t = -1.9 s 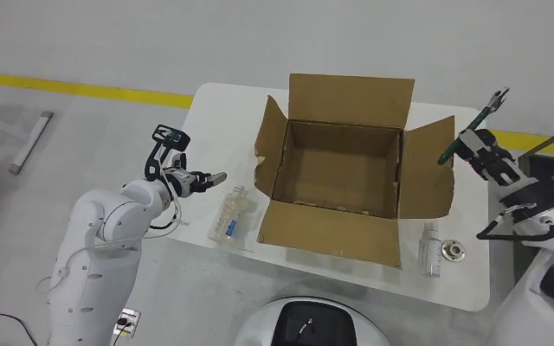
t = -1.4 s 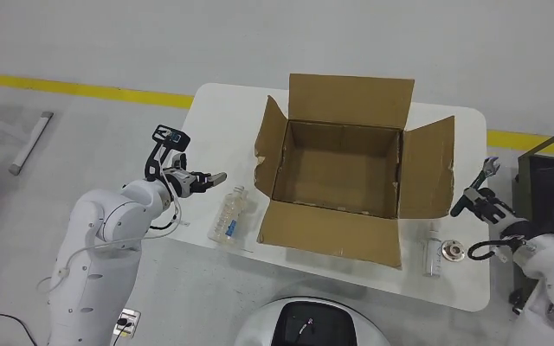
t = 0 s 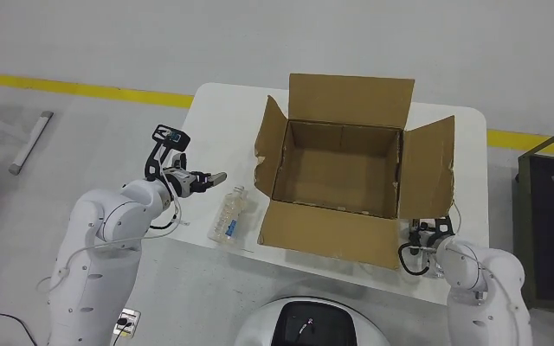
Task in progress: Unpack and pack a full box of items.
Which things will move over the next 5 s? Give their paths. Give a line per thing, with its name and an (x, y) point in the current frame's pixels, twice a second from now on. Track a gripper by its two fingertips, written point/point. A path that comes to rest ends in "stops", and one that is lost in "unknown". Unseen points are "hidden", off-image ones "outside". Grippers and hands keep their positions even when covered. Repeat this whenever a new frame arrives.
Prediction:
cardboard box: (341, 170) (339, 170) (338, 170) (337, 170) (337, 170) (337, 170) (337, 170) (337, 170) (337, 170) (336, 173) (332, 180)
robot's left gripper: (182, 161)/(228, 178) (182, 161)/(228, 178) (182, 161)/(228, 178) (182, 161)/(228, 178) (189, 154)/(234, 174) (256, 142)/(263, 148) (292, 161)/(292, 162) (297, 171)/(297, 171) (290, 167)/(290, 167) (291, 169)/(291, 169) (288, 162)/(295, 171)
robot's right gripper: (412, 231)/(417, 232) (401, 214)/(442, 223) (446, 165)/(446, 165) (392, 152)/(392, 153) (364, 167)/(364, 168) (397, 158)/(397, 158) (446, 159)/(446, 159) (440, 131)/(440, 131) (422, 99)/(422, 100) (400, 97)/(400, 97) (399, 109)/(399, 109)

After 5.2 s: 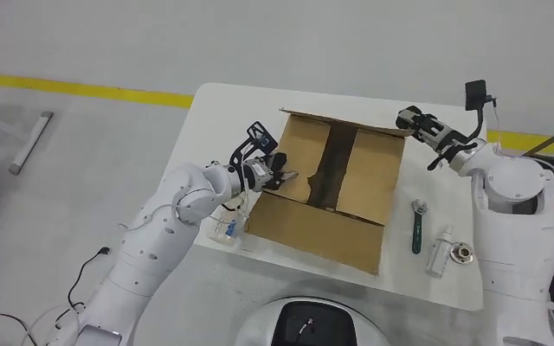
cardboard box: (329, 185) (325, 187) (325, 187) (326, 184) (328, 177) (330, 174) (330, 173) (330, 173) (330, 173) (330, 172) (330, 168)
robot's left gripper: (280, 156)/(298, 177) (263, 141)/(296, 178) (251, 142)/(286, 183) (237, 149)/(274, 187) (254, 140)/(293, 177) (254, 141)/(293, 177) (275, 141)/(314, 179) (286, 145)/(324, 184) (292, 151)/(328, 192) (285, 141)/(316, 184) (292, 141)/(308, 167)
robot's right gripper: (398, 113)/(398, 113) (427, 96)/(429, 102) (425, 154)/(447, 140) (378, 149)/(381, 148) (371, 125)/(372, 126) (372, 116)/(373, 116) (407, 93)/(407, 93) (448, 127)/(448, 127) (441, 138)/(441, 139) (453, 137)/(453, 137) (454, 136)/(455, 136)

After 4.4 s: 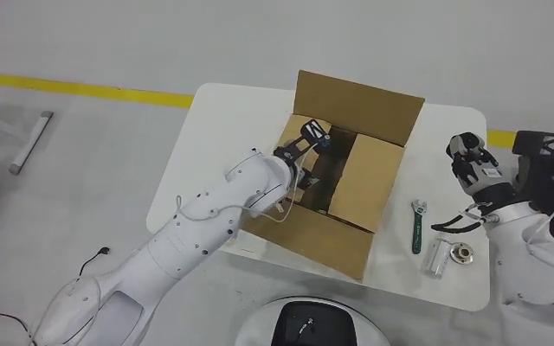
cardboard box: (330, 173) (330, 169) (330, 165) (331, 161) (321, 163) (312, 161) (306, 145) stops
robot's left gripper: (285, 143)/(318, 185) (290, 139)/(311, 173) (298, 145)/(299, 146) (278, 118)/(279, 119) (261, 125)/(264, 126) (208, 119)/(258, 145) (209, 120)/(260, 145) (189, 113)/(240, 141) (189, 124)/(236, 152) (229, 93)/(283, 125) (313, 143)/(352, 167)
robot's right gripper: (450, 137)/(451, 137) (455, 135)/(455, 135) (445, 147)/(446, 147) (428, 167)/(428, 167) (399, 174)/(399, 174) (391, 173)/(391, 173) (397, 165)/(397, 165) (386, 148)/(386, 148) (370, 154)/(370, 154) (394, 148)/(394, 148) (428, 157)/(428, 157)

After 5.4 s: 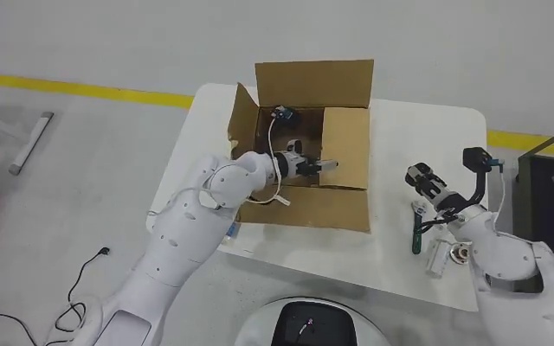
cardboard box: (306, 145) (305, 146) (305, 146) (305, 146) (309, 146) (311, 146) (313, 146) (334, 152) (340, 158) stops
robot's left gripper: (298, 149)/(339, 166) (296, 156)/(332, 156) (331, 160)/(358, 146) (369, 157)/(396, 152) (376, 166)/(405, 161) (376, 166)/(406, 161) (365, 156)/(395, 152) (352, 131)/(385, 134) (302, 106)/(343, 113) stops
robot's right gripper: (407, 168)/(407, 168) (375, 166)/(376, 166) (361, 170)/(361, 170) (409, 158)/(416, 169) (430, 132)/(426, 169) (395, 123)/(403, 156) (396, 140)/(396, 140) (418, 149)/(418, 149) (431, 152)/(432, 157) (471, 123)/(489, 140) (486, 123)/(487, 123)

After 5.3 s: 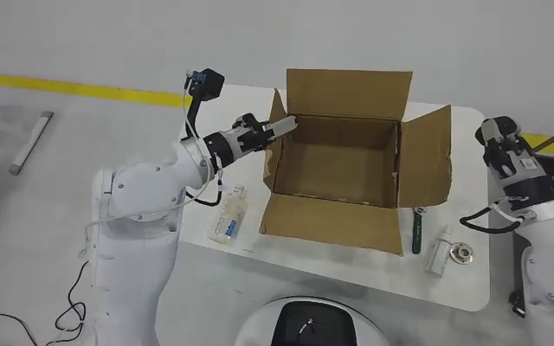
cardboard box: (343, 161) (343, 161) (343, 161) (343, 161) (343, 161) (343, 161) (343, 161) (343, 161) (343, 161) (336, 162) (322, 167)
clear water bottle with blue label: (229, 215) (229, 215) (229, 215) (229, 215) (229, 215) (229, 215) (229, 215) (227, 212) (219, 194) (213, 170) (231, 153)
robot's left gripper: (255, 126)/(297, 123) (220, 182)/(261, 177) (227, 186)/(272, 207) (208, 203)/(248, 236) (196, 206)/(236, 234) (200, 209)/(237, 234) (201, 212)/(240, 232) (214, 218)/(234, 229) (204, 207)/(225, 216) (203, 170)/(228, 182) (204, 168)/(229, 180)
robot's right gripper: (483, 120)/(483, 120) (468, 118)/(469, 118) (450, 126)/(450, 126) (445, 127)/(445, 127) (441, 127)/(442, 127) (443, 132)/(444, 132) (443, 135)/(444, 135) (442, 137)/(442, 137) (448, 137)/(464, 145) (417, 160)/(420, 162) (401, 171)/(401, 171)

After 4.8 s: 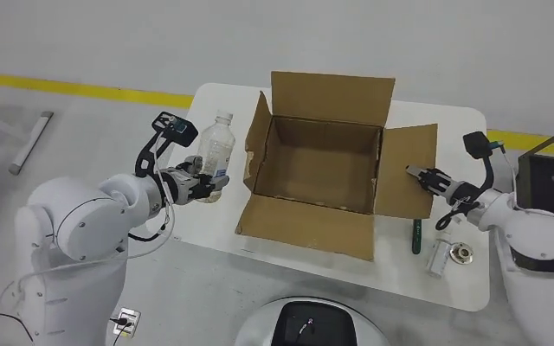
cardboard box: (325, 164) (316, 171) (313, 178) (313, 183) (307, 193) (306, 195) (306, 195) (305, 195) (303, 191) stops
clear water bottle with blue label: (214, 157) (257, 146) (284, 147) (287, 163) (283, 176) (274, 187) (276, 189) (278, 193) (276, 195) (271, 192) (271, 192)
robot's left gripper: (203, 168)/(228, 180) (225, 145)/(251, 160) (279, 172)/(299, 181) (280, 175)/(299, 183) (275, 192)/(294, 195) (265, 202)/(285, 202) (268, 203)/(289, 204) (263, 206)/(288, 208) (258, 196)/(302, 199) (268, 170)/(312, 179) (260, 149)/(306, 163)
robot's right gripper: (406, 169)/(406, 169) (394, 174)/(395, 174) (395, 179)/(395, 179) (395, 181)/(395, 181) (390, 190)/(390, 190) (390, 192)/(390, 192) (386, 192)/(387, 192) (383, 191)/(384, 191) (382, 190)/(383, 190) (412, 163)/(445, 166) (469, 176)/(521, 186)

